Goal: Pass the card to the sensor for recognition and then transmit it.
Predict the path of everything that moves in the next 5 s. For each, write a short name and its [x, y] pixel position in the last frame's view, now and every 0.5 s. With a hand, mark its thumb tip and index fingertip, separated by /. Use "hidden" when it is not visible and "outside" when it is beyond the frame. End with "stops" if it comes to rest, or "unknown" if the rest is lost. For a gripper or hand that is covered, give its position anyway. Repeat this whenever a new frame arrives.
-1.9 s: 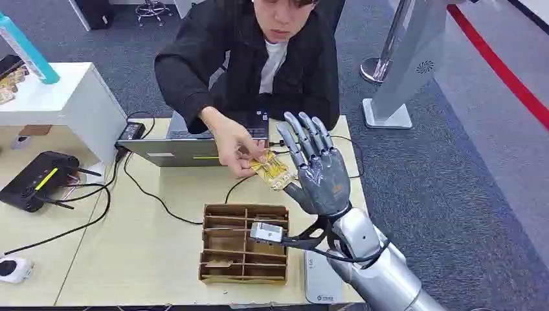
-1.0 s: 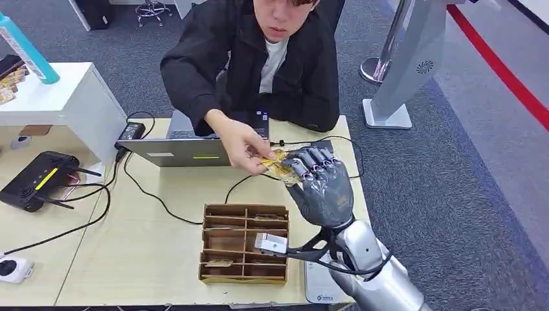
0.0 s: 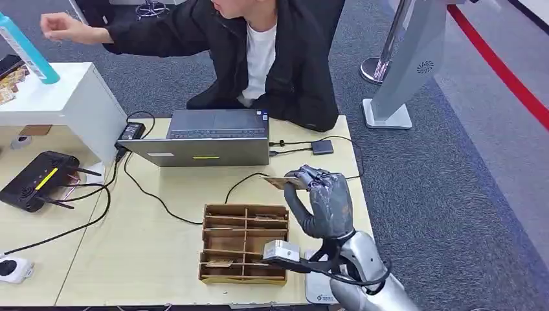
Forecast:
yellow printed card: [286, 182] [296, 216] [310, 243] [316, 253] [319, 265] [319, 266] [319, 263] [321, 262] [321, 250] [326, 232] [329, 203]
black smartphone: [7, 66] [7, 66] [26, 28] [170, 27] [213, 45] [240, 52] [251, 60] [256, 74] [259, 86] [254, 87] [249, 87]
five-fingered robot hand: [289, 184]/[287, 175] [298, 221]/[301, 210] [313, 246]/[319, 233] [320, 255]/[327, 241] [325, 267]/[329, 252] [327, 269]/[328, 254] [329, 267]/[328, 252] [324, 266]/[328, 251] [322, 252]/[327, 238] [325, 233]/[329, 223] [330, 205]/[333, 196]
human hand on the left: [46, 34]/[43, 25] [12, 71]/[2, 60] [30, 37]/[3, 14] [160, 14]/[155, 25] [205, 36]/[199, 42] [236, 43]/[230, 55] [252, 53]/[243, 65] [255, 63]/[246, 77] [251, 79]/[247, 90] [246, 81]/[242, 91] [251, 73]/[237, 88]
human hand on the right: outside outside outside [221, 46]/[204, 60] [238, 36]/[224, 60] [254, 36]/[242, 59] [262, 43]/[259, 65] [266, 55]/[263, 82] [266, 67]/[265, 95] [262, 69]/[260, 96] [261, 69]/[259, 96]

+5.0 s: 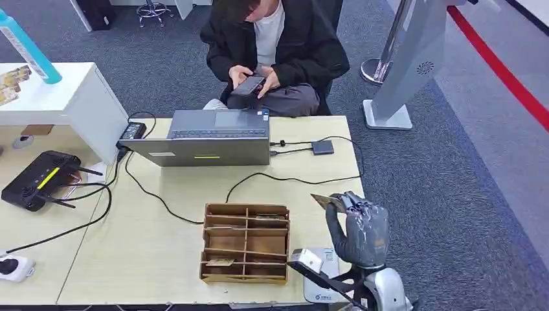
yellow printed card: [329, 203] [316, 179] [294, 160] [284, 145] [281, 143] [274, 113] [267, 82] [274, 79] [286, 84] [290, 87] [292, 88]
black smartphone: [249, 87] [243, 84] [233, 89] [227, 94] [228, 89] [232, 84] stops
five-fingered robot hand: [330, 205]/[333, 196] [319, 182]/[320, 173] [297, 164]/[297, 154] [284, 149]/[286, 138] [282, 149]/[281, 139] [273, 172]/[277, 140] [264, 195]/[272, 140] [259, 211]/[264, 153] [256, 225]/[256, 170] [259, 233]/[252, 181] [261, 226]/[255, 198]
human hand on the left: [251, 73]/[237, 88] [245, 71]/[231, 85] [224, 84]/[232, 93] [216, 89]/[232, 96] [211, 83]/[232, 93] [218, 79]/[232, 88] [226, 75]/[232, 84] stops
human hand on the right: [261, 69]/[259, 96] [287, 61]/[274, 96] [314, 118]/[319, 153] [289, 142]/[278, 174] [268, 137]/[273, 153] [265, 105]/[267, 124] [263, 73]/[260, 94] [270, 71]/[268, 93] [280, 77]/[278, 100] [283, 81]/[282, 104] [284, 81]/[282, 107]

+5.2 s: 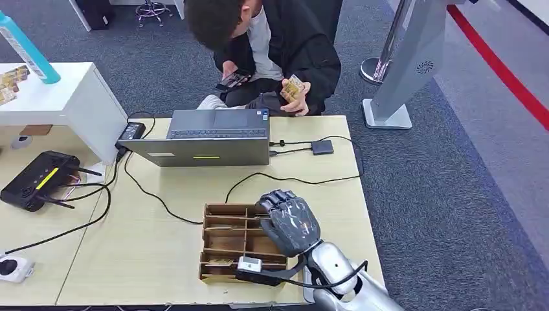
yellow printed card: [293, 88] [293, 89] [295, 90] [297, 90] [298, 90] [299, 94] [299, 113] [296, 123] [292, 120] [288, 119] [288, 118]
five-fingered robot hand: [262, 223]/[256, 206] [263, 221]/[262, 210] [263, 221]/[262, 210] [261, 223]/[255, 204] [259, 224]/[249, 197] [259, 235]/[247, 188] [265, 238]/[250, 188] [267, 236]/[252, 188] [267, 231]/[254, 197] stops
human hand on the right: [285, 82]/[282, 107] [286, 82]/[283, 108] [287, 82]/[285, 109] [288, 84]/[285, 109] [290, 86]/[285, 108] [290, 89]/[283, 113] [289, 109]/[274, 115] [286, 120]/[275, 127] [286, 112]/[275, 126] [283, 108]/[272, 125] [283, 108]/[271, 125]

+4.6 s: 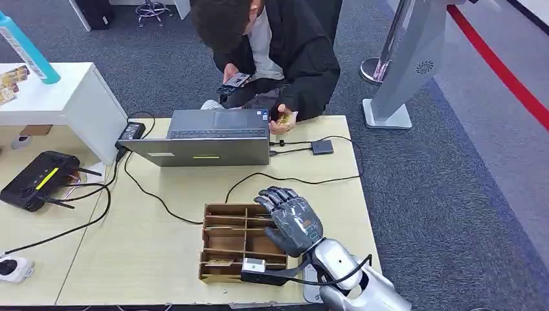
yellow printed card: [287, 119] [288, 118] [288, 118] [288, 118] [289, 118] [293, 113] [295, 98] [288, 89] [268, 113] [264, 119] [261, 126]
yellow printed card: [269, 218] [269, 218] [269, 218] [269, 219] [273, 220] [272, 219] [270, 215] [270, 203] [268, 187] [256, 162] [254, 143]
black smartphone: [233, 83] [233, 84] [232, 84] [232, 84] [232, 83] [236, 78] [238, 74] [233, 73] [221, 76] [215, 87] [213, 91]
five-fingered robot hand: [266, 230]/[255, 199] [266, 230]/[255, 200] [267, 230]/[257, 202] [268, 227]/[263, 207] [267, 224]/[266, 214] [267, 223]/[265, 212] [266, 219]/[264, 208] [265, 210]/[264, 198] [263, 200]/[262, 187] [252, 175]/[252, 162] [253, 156]/[251, 141]
human hand on the left: [225, 81]/[237, 87] [225, 81]/[236, 87] [225, 81]/[236, 88] [225, 80]/[235, 88] [225, 79]/[234, 86] [233, 74]/[232, 80] [239, 69]/[228, 73] [235, 67]/[220, 69] [222, 70]/[206, 76] [212, 80]/[203, 88] [209, 83]/[202, 91]
human hand on the right: [282, 108]/[271, 125] [283, 108]/[272, 125] [283, 108]/[272, 125] [283, 108]/[272, 125] [284, 107]/[273, 124] [288, 103]/[277, 121] [289, 87]/[278, 104] [285, 75]/[268, 90] [269, 98]/[248, 107] [268, 102]/[241, 107] [266, 120]/[239, 113]

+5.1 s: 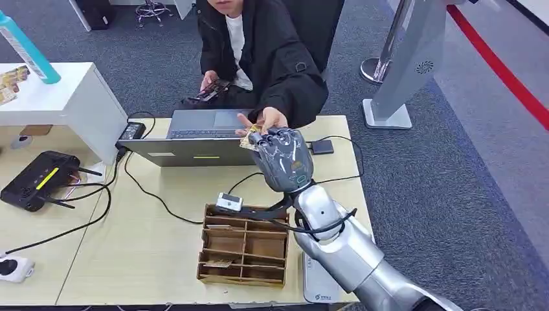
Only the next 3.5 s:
yellow printed card: [260, 128] [251, 99] [244, 78] [239, 88] [239, 88] [243, 91] stops
yellow printed card: [255, 140] [249, 105] [243, 79] [239, 88] [239, 89] [243, 92] stops
black smartphone: [213, 91] [216, 75] [218, 63] [215, 66] [213, 76] [214, 78] [212, 81] [210, 83]
five-fingered robot hand: [254, 153]/[251, 137] [238, 170]/[248, 127] [230, 188]/[250, 122] [253, 213]/[269, 137] [277, 223]/[297, 150] [339, 249]/[365, 182] [350, 259]/[367, 186] [361, 268]/[369, 191]
human hand on the left: [208, 83]/[202, 91] [212, 67]/[206, 76] [215, 54]/[210, 64] [218, 58]/[208, 67] [204, 70]/[210, 79] [213, 70]/[205, 81] [208, 73]/[207, 83] [203, 76]/[209, 86]
human hand on the right: [265, 125]/[239, 115] [252, 94]/[235, 94] [242, 70]/[232, 78] [242, 77]/[230, 86] [243, 79]/[229, 87] [244, 82]/[232, 89] stops

